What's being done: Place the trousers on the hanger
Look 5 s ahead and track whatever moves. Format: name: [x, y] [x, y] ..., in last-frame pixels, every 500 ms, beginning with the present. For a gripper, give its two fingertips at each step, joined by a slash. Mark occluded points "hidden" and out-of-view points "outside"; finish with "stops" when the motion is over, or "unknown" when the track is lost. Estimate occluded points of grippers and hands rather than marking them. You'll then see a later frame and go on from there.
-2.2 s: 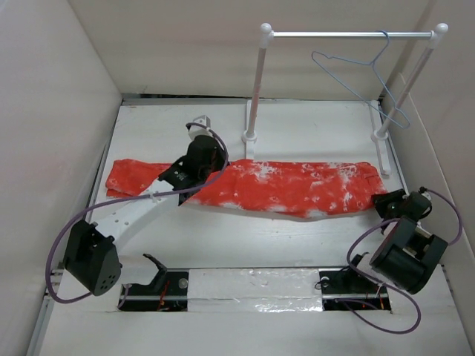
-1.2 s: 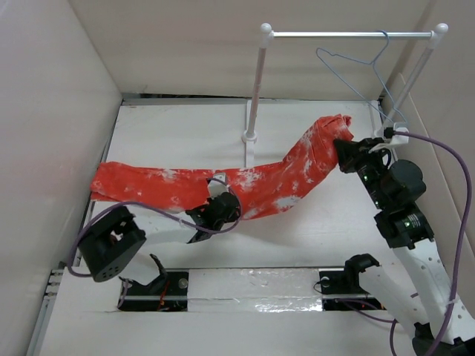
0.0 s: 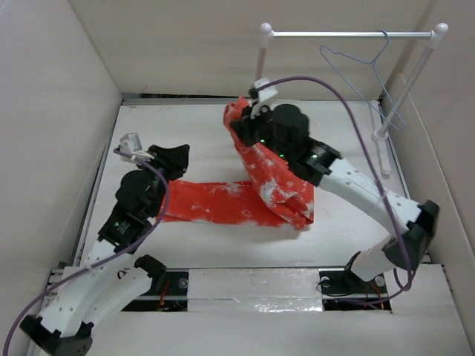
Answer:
red and white tie-dye trousers: [249, 185] [229, 193] [223, 196] stops
blue wire hanger: [366, 78] [365, 78] [366, 78] [365, 78] [364, 78] [364, 78] [360, 77] [357, 80] [335, 124] [319, 161] [317, 172]
robot's left gripper: [185, 147]/[189, 145] [158, 162]/[163, 158] [197, 179]/[203, 176] [212, 190]/[217, 188] [246, 191]/[248, 191] [253, 182]/[255, 182] [255, 183]/[258, 184] [253, 184]/[260, 186] [269, 172]/[278, 175] [309, 159]/[319, 161] [326, 150]/[335, 154]
robot's right gripper: [229, 123]/[229, 123] [172, 203]/[183, 190] [256, 190]/[256, 190] [264, 217]/[264, 217] [345, 120]/[345, 120] [376, 82]/[401, 81] [371, 92]/[371, 92] [369, 80]/[369, 80] [342, 138]/[342, 138] [325, 178]/[325, 178] [319, 183]/[319, 183]

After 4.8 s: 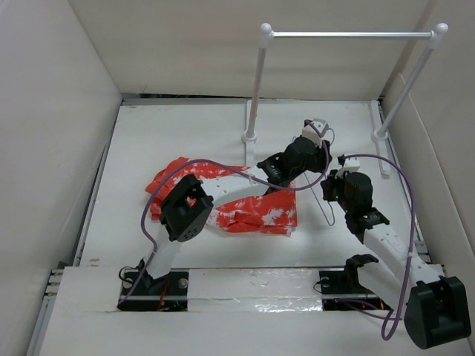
red and white tie-dye trousers: [223, 196] [223, 196] [223, 196] [223, 196] [223, 196] [223, 196] [223, 196] [243, 196] [262, 196] stops
blue wire hanger: [318, 171] [316, 172] [315, 182] [298, 208] [293, 204] [290, 203] [290, 204] [273, 203] [253, 202] [256, 201] [258, 192]
robot's left gripper: [321, 154]/[331, 158] [323, 152]/[330, 155] [314, 163]/[318, 164] [299, 186]/[301, 187] [289, 182]/[291, 182] [286, 182]/[289, 182] [284, 183]/[286, 183] [266, 184]/[268, 184] [245, 182]/[248, 182] [252, 180]/[255, 180] [252, 167]/[255, 167]
robot's right gripper: [321, 181]/[321, 181] [320, 182]/[320, 182] [315, 185]/[332, 184] [311, 191]/[311, 191] [283, 204]/[291, 202] [282, 203]/[293, 201] [285, 204]/[285, 204] [302, 194]/[302, 194] [328, 193]/[328, 193] [325, 195]/[325, 195] [300, 182]/[315, 176]

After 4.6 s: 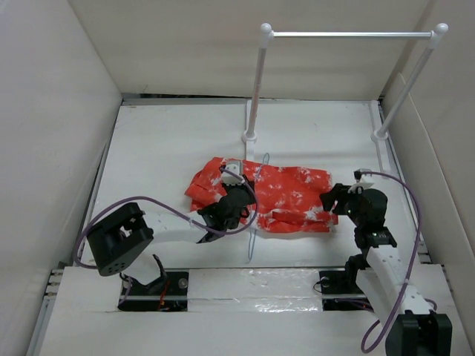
red and white tie-dye trousers: [262, 196] [263, 192] [266, 189] [271, 189] [278, 181] [294, 153] [323, 130] [312, 118] [322, 121] [321, 120] [318, 118]
blue wire hanger: [255, 201] [258, 190] [262, 179] [267, 168] [279, 152] [306, 121] [326, 88] [329, 80] [334, 81] stops
robot's left gripper: [251, 180]/[254, 180] [255, 164]/[257, 164] [257, 162]/[260, 162] [262, 155]/[265, 155] [267, 121]/[289, 124] [241, 138]/[256, 140] [231, 159]/[245, 161] [228, 163]/[243, 164] [229, 163]/[244, 165] [230, 165]/[246, 167] [232, 169]/[248, 171]
robot's right gripper: [320, 194]/[331, 194] [285, 188]/[288, 186] [251, 194]/[258, 190] [250, 190]/[250, 190] [262, 174]/[262, 174] [291, 134]/[291, 134] [315, 90]/[315, 90] [319, 80]/[319, 80] [322, 85]/[323, 86] [331, 91]/[344, 93] [321, 168]/[341, 160]

